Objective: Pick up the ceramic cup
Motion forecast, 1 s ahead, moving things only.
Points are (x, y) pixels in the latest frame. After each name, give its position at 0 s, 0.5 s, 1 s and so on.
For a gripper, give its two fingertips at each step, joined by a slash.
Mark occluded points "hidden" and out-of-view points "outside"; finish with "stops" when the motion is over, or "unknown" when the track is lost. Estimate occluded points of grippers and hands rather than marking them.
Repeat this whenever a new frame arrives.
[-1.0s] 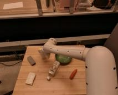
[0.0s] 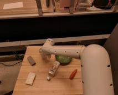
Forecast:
white ceramic cup: (43, 53) (42, 53) (41, 51)
robot's right gripper: (49, 57)/(42, 51) (46, 55)/(44, 53) (45, 54)/(44, 53)

